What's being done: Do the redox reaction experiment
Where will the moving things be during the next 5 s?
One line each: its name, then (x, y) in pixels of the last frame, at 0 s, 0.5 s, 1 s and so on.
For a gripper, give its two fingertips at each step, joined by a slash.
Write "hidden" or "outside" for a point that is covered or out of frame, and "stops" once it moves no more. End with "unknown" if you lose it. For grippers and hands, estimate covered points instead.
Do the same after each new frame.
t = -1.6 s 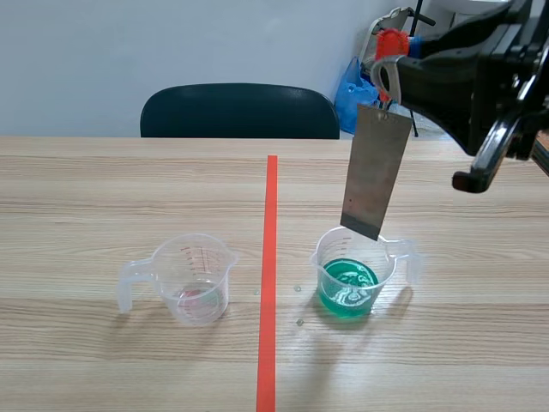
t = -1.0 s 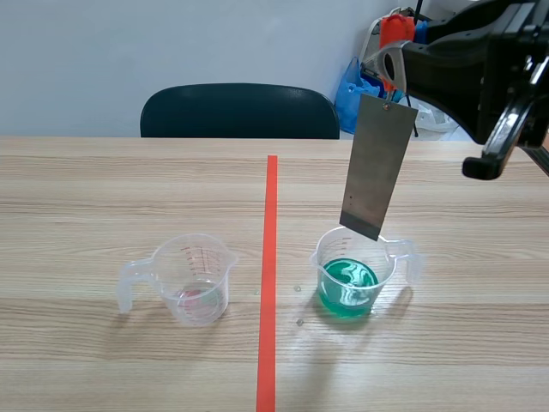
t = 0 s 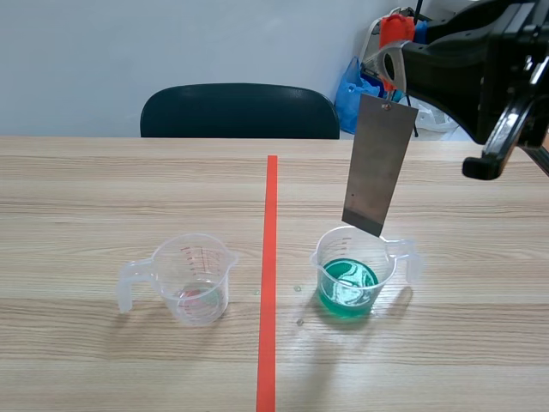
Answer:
robot's left gripper: outside outside outside outside outside outside outside outside (32, 241)/(32, 241) (229, 178)/(229, 178) (300, 182)/(300, 182)

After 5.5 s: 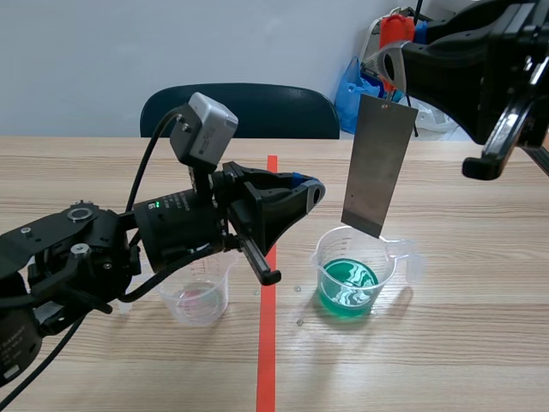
robot's left gripper: (310, 178)/(310, 178) (122, 199)/(122, 199) outside outside outside outside outside outside outside outside outside

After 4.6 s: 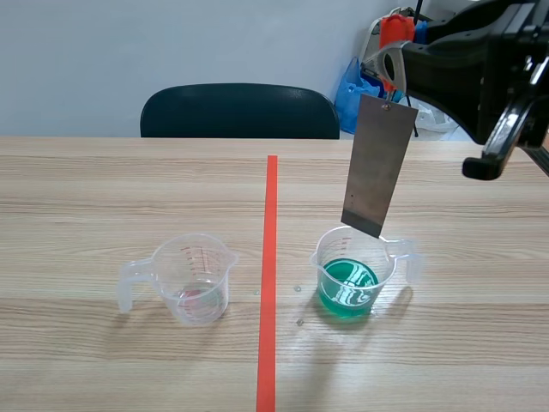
metal strip with red clip: (380, 144) (380, 144) (380, 144) (342, 123) (256, 121) (186, 151) (156, 182) (159, 181) stops
robot's right gripper: (391, 53)/(392, 51) (391, 53)/(392, 51) (391, 53)/(392, 51) (345, 44)/(347, 43) (231, 26)/(232, 25) (144, 70)/(145, 69) (125, 96)/(126, 95) (128, 98)/(129, 96) (128, 98)/(129, 96) (128, 98)/(129, 96) (126, 94)/(127, 92)

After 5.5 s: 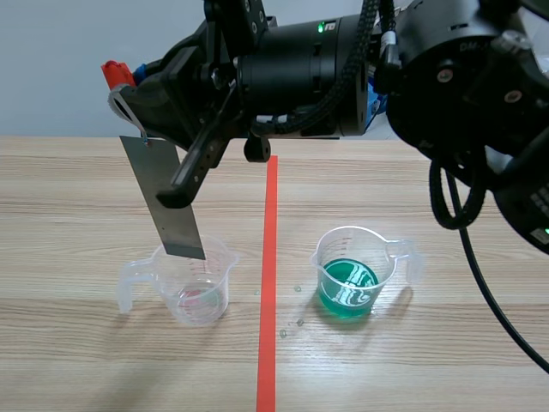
metal strip with red clip: (158, 178) (157, 177) (160, 179) (169, 184) (177, 189) (177, 217) (178, 243) (182, 247) (185, 272) stops
robot's right gripper: (125, 93)/(127, 92) (125, 93)/(127, 91) (125, 92)/(126, 91) (125, 92)/(126, 91) (143, 98)/(144, 97) (154, 165)/(155, 164) (155, 189)/(155, 188) (157, 191)/(158, 188) (143, 240)/(180, 162) stops

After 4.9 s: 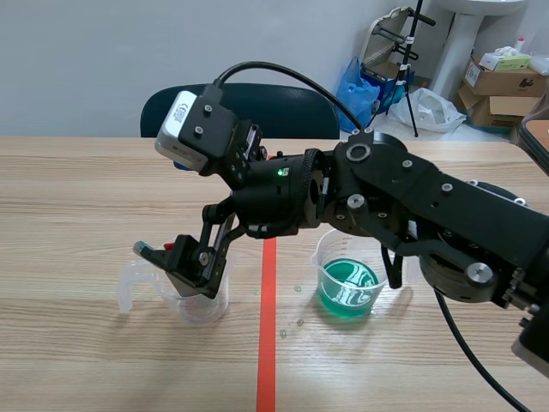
metal strip with red clip: (185, 270) (185, 270) (185, 270) (185, 270) (185, 270) (185, 270) (187, 281) (190, 296) stops
robot's right gripper: (144, 238)/(181, 161) (144, 238)/(181, 161) (144, 238)/(181, 161) (144, 238)/(181, 161) (144, 238)/(181, 161) (144, 238)/(181, 161) (142, 236)/(180, 159) (79, 287)/(129, 177) (249, 169)/(325, 78) (376, 190)/(459, 111) (387, 193)/(473, 124)

